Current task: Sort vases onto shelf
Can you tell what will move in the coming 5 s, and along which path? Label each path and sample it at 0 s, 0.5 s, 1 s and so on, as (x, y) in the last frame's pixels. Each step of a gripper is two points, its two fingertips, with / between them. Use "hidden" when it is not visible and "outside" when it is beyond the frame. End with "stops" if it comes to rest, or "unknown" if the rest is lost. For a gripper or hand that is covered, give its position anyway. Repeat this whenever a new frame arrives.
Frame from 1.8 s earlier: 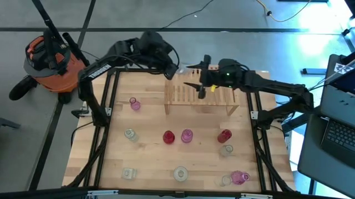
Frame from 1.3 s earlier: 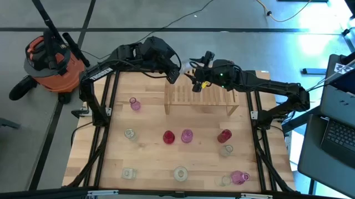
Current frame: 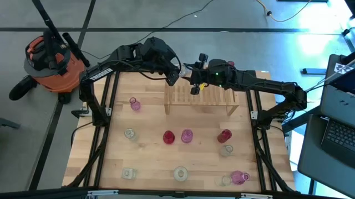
clear glass vase: (185, 71) (183, 77) (181, 78) (180, 72) (179, 67) stops
robot's left gripper: (179, 69)/(180, 70) (177, 72)/(178, 73) (171, 70)/(173, 75) (155, 62)/(158, 67) (134, 50)/(138, 56) (135, 51)/(139, 57) (134, 52)/(138, 58) (134, 52)/(138, 58) (134, 52)/(138, 58) (134, 53)/(138, 59) (133, 70)/(136, 75)
robot's right gripper: (182, 74)/(183, 67) (180, 82)/(182, 75) (179, 85)/(182, 78) (169, 83)/(171, 77) (176, 69)/(181, 66) (173, 65)/(179, 63) (174, 66)/(179, 63) (172, 67)/(181, 63) (171, 66)/(181, 62) (166, 54)/(177, 47) (159, 91)/(158, 78)

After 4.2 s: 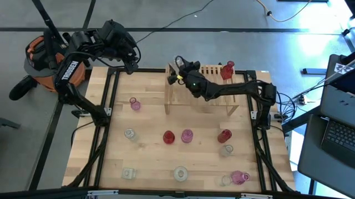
tall red glass vase: (224, 136) (224, 136) (224, 136) (224, 136) (224, 136) (224, 136) (224, 136) (224, 136) (222, 135) (221, 123) (231, 87)
robot's left gripper: (134, 53)/(138, 59) (133, 55)/(137, 61) (130, 81)/(133, 86) (137, 96)/(139, 101) (153, 92)/(156, 96) (153, 91)/(155, 95) stops
robot's right gripper: (171, 63)/(181, 58) (156, 58)/(165, 47) (171, 102)/(168, 89) (204, 118)/(202, 105) (237, 122)/(239, 110) (228, 134)/(230, 126) (227, 138)/(228, 128) (223, 141)/(225, 131) (220, 137)/(222, 131) (214, 123)/(217, 115) (228, 85)/(234, 81)

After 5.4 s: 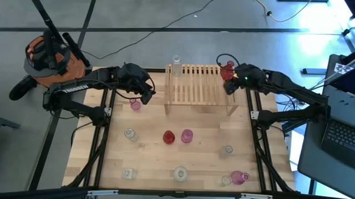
pink glass vase: (187, 136) (187, 136) (187, 136) (187, 136) (187, 136) (187, 136) (187, 136) (187, 136) (187, 132) (186, 115) (185, 99)
robot's left gripper: (153, 88)/(156, 92) (152, 88)/(155, 93) (152, 88)/(155, 93) (153, 89)/(155, 93) (153, 88)/(156, 93) (149, 96)/(152, 100) (138, 103)/(140, 108) (135, 98)/(136, 104) (135, 95)/(136, 101) stops
robot's right gripper: (227, 80)/(233, 76) (224, 81)/(231, 77) (224, 80)/(231, 75) (224, 70)/(231, 65) (202, 97)/(201, 86) (195, 140)/(191, 131) (185, 136)/(184, 127) (186, 137)/(188, 129) (185, 133)/(185, 130) (180, 136)/(181, 133) (183, 97)/(184, 94)

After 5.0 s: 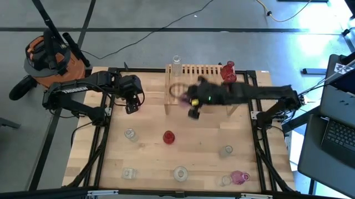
pink glass vase: (185, 99) (194, 72) stops
robot's right gripper: (183, 97)/(184, 94) (192, 68)/(193, 66) (189, 66)/(191, 64) (191, 64)/(192, 62) (191, 66)/(195, 61) (189, 60)/(193, 55) (189, 79)/(190, 74) (193, 77)/(194, 75) (194, 75)/(194, 73) (186, 85)/(186, 83) (185, 128)/(184, 122)

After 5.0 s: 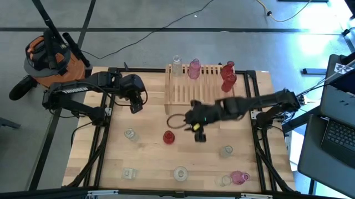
round red glass vase: (169, 137) (169, 137) (169, 137) (169, 137) (170, 137) (173, 134) (176, 130) hidden hidden hidden hidden
robot's left gripper: (142, 95)/(144, 101) (148, 118)/(148, 123) (154, 126)/(153, 132) (160, 136)/(159, 140) (165, 136)/(164, 139) (163, 132)/(162, 135) (162, 124)/(162, 127) (162, 115)/(162, 118) (162, 112)/(163, 115) stops
robot's right gripper: (185, 128)/(184, 122) (181, 141)/(183, 133) (176, 138)/(179, 131) (167, 137)/(169, 130) (165, 141)/(166, 134) (165, 140)/(166, 135) (180, 112)/(183, 106) (213, 100)/(218, 97) (221, 99)/(227, 96) (224, 99)/(229, 95) (223, 105)/(227, 99)

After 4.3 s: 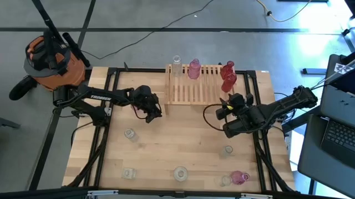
round red glass vase: hidden hidden (213, 96) (218, 92) (225, 84) (227, 91) (229, 97) stops
robot's right gripper: (222, 98)/(228, 95) (229, 101)/(234, 97) (207, 104)/(210, 98) (201, 85)/(202, 78) (218, 84)/(219, 78) (231, 93)/(232, 88) (225, 95)/(226, 91) (222, 96)/(223, 91) (222, 96)/(223, 91) (221, 96)/(223, 88) (226, 95)/(227, 86)

